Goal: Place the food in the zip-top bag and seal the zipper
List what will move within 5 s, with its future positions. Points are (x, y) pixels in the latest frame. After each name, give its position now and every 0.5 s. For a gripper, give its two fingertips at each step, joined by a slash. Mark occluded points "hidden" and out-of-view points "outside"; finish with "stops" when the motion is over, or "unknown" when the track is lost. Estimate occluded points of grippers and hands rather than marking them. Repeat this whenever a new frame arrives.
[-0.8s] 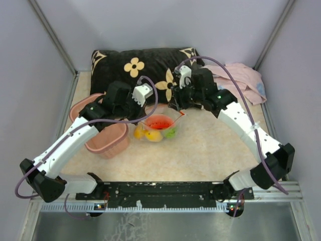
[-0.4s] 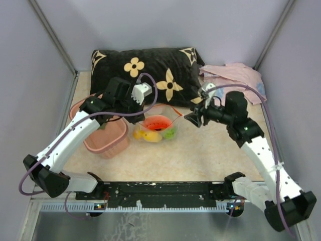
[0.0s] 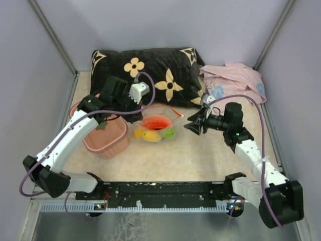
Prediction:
clear zip-top bag with red zipper: (156, 124) (156, 124) (155, 124) (156, 126) (158, 128) (162, 128) (164, 129) (165, 131) stops
toy watermelon slice: (156, 123) (156, 123) (155, 123) (156, 124) (158, 126) (162, 127) (164, 128) (164, 129) stops
yellow toy mango: (151, 136) (151, 136) (151, 136) (153, 137) (156, 140) (161, 141) (164, 141) (164, 142) stops
bumpy green toy fruit: (169, 133) (168, 133) (168, 133) (170, 133) (174, 135) (178, 134) (182, 134) (183, 136) (182, 137) stops
small yellow-orange toy food: (138, 133) (138, 133) (138, 133) (140, 135) (144, 140) (150, 140) (154, 140) (153, 140) stops
robot's left gripper: (142, 118)/(142, 118) (141, 118)/(141, 118) (141, 118)/(141, 118) (137, 116)/(137, 116) (132, 112)/(139, 117) (153, 98)/(159, 110) (180, 106)/(181, 120) (185, 118)/(185, 119) (184, 121)/(184, 121) (183, 123)/(183, 123) (183, 123)/(183, 123)
robot's right gripper: (184, 125)/(187, 119) (181, 120)/(182, 116) (177, 118)/(177, 118) (182, 111)/(182, 111) (183, 118)/(183, 118) (185, 115)/(185, 114) (185, 116)/(185, 116) (186, 118)/(186, 117) (185, 121)/(186, 118) (185, 120)/(185, 119) (184, 121)/(184, 120)

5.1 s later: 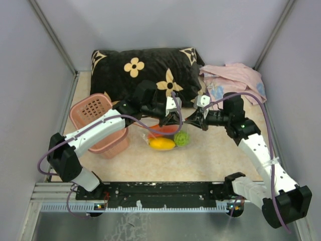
clear zip-top bag with red zipper: (164, 133) (164, 133) (164, 133) (163, 133) (165, 132) (171, 130) (175, 127) (178, 122) (179, 119) (179, 122) (180, 125)
toy watermelon slice: (162, 131) (163, 131) (164, 130) (163, 130) (165, 129) (169, 127) (173, 125) (176, 121) (177, 118) (178, 121) (179, 123)
yellow toy mango: (162, 144) (162, 144) (163, 144) (162, 144) (164, 143) (168, 140) (172, 137) (175, 133) (176, 130) (177, 132) (177, 134)
bumpy green toy fruit: (181, 139) (182, 139) (182, 139) (181, 139) (183, 137) (187, 134) (191, 131) (194, 125) (194, 121) (194, 123) (194, 124)
small yellow-orange toy food: (152, 142) (152, 142) (153, 142) (152, 142) (154, 141) (158, 139) (161, 138) (164, 134) (164, 131) (164, 133) (165, 134)
robot's left gripper: (183, 122)/(183, 124) (185, 117)/(185, 125) (183, 121)/(183, 121) (174, 120)/(174, 120) (175, 120)/(175, 120) (172, 119)/(172, 119) (156, 117)/(156, 117) (150, 117)/(150, 117) (149, 109)/(149, 109) (150, 118)/(153, 122) (133, 103)/(146, 113)
robot's right gripper: (184, 121)/(184, 120) (184, 121)/(184, 121) (185, 121)/(185, 120) (184, 122)/(185, 118) (181, 121)/(183, 115) (184, 115)/(184, 115) (196, 110)/(196, 110) (202, 103)/(202, 103) (204, 93)/(204, 93) (203, 111)/(207, 108) (212, 111)/(227, 107)

